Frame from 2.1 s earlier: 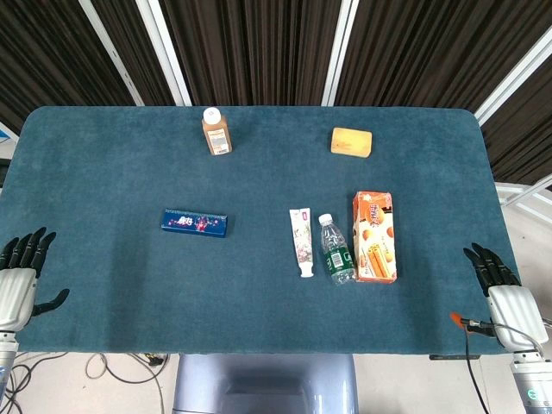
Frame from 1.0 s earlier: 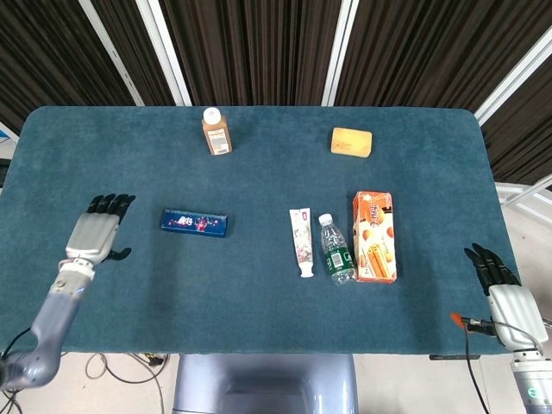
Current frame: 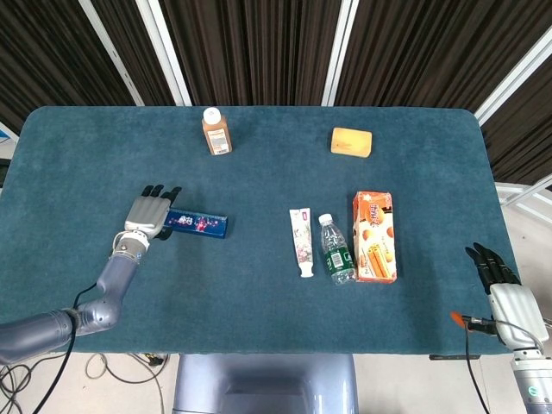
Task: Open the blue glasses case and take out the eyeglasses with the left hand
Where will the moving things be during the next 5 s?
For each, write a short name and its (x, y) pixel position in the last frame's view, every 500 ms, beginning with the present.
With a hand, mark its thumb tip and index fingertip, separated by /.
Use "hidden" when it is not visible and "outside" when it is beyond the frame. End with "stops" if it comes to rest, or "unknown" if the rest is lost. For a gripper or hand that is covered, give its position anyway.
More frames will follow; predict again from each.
blue glasses case: (195, 223) (196, 223) (199, 223) (200, 222) (202, 217) (203, 212) (204, 210) (204, 210) (202, 211) (195, 216) (190, 231)
thin-rimmed eyeglasses: hidden hidden hidden hidden (199, 222) (199, 222) (199, 222) (199, 222) (199, 222) (196, 228) (197, 238)
left robot hand: (170, 231)/(181, 188) (175, 229)/(186, 188) (179, 228)/(190, 191) (184, 225)/(194, 190) (186, 211)/(194, 179) (184, 206)/(190, 173) (181, 225)/(191, 185) (166, 238)/(179, 198) (166, 249)/(179, 217) (161, 260)/(172, 232) (172, 276)/(184, 249)

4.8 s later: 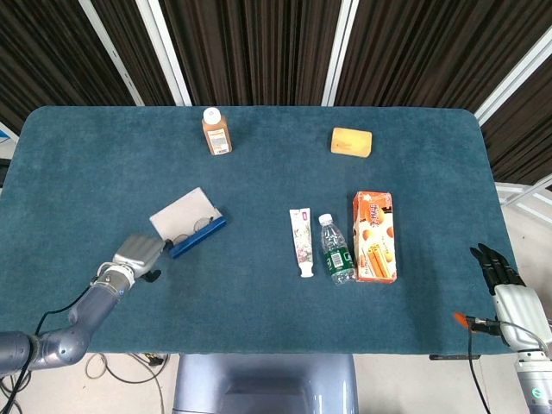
blue glasses case: (188, 223) (193, 243) (198, 258) (199, 260) (199, 260) (199, 264) stops
thin-rimmed eyeglasses: (193, 234) (202, 243) (209, 248) (210, 248) (210, 248) (205, 251) (201, 253) stops
left robot hand: (160, 272)/(171, 244) (190, 283)/(204, 256) (213, 281)/(227, 256) (203, 262)/(220, 227) (189, 254)/(204, 217) (173, 259)/(185, 226) (163, 259)/(173, 229) (176, 253)/(184, 228) (190, 250)/(195, 231) (193, 249)/(197, 231) (197, 249)/(199, 232)

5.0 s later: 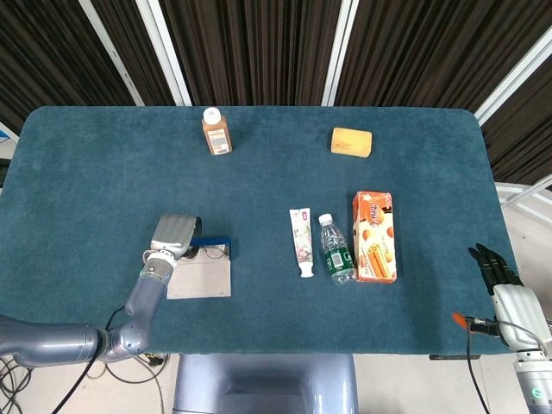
blue glasses case: (198, 268) (198, 268) (198, 268) (196, 265) (191, 251) (175, 243) (165, 245) (163, 240) (159, 242) (159, 242) (155, 241)
thin-rimmed eyeglasses: (201, 253) (201, 253) (201, 252) (199, 249) (194, 236) (177, 229) (168, 233) (166, 228) (164, 232) (163, 235) (158, 242)
left robot hand: (197, 249)/(199, 232) (197, 249)/(199, 232) (197, 249)/(200, 233) (196, 246)/(199, 231) (190, 234)/(194, 218) (173, 227)/(176, 211) (164, 229)/(167, 213) (162, 223)/(165, 206) (160, 226)/(164, 209) (160, 226)/(165, 209) (155, 225)/(161, 208)

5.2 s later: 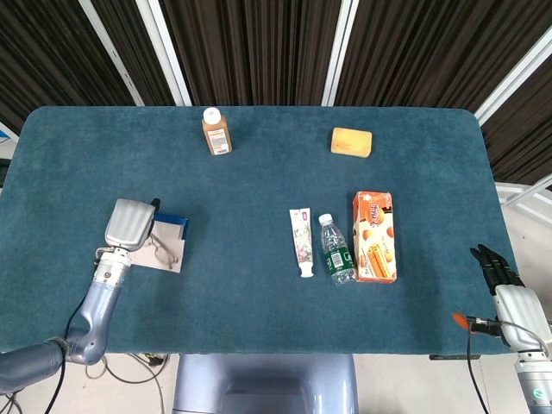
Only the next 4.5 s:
thin-rimmed eyeglasses: (155, 246) (148, 273) (148, 272) (148, 272) (148, 272) (148, 272) (147, 271) (147, 271) (159, 267) (192, 265)
left robot hand: (152, 224)/(158, 208) (147, 227)/(152, 210) (146, 237)/(149, 200) (155, 258)/(156, 243) (151, 271)/(153, 258) (146, 271)/(148, 260) (145, 271)/(147, 261) (146, 271)/(147, 262) (157, 269)/(159, 260) (190, 267)/(192, 258)

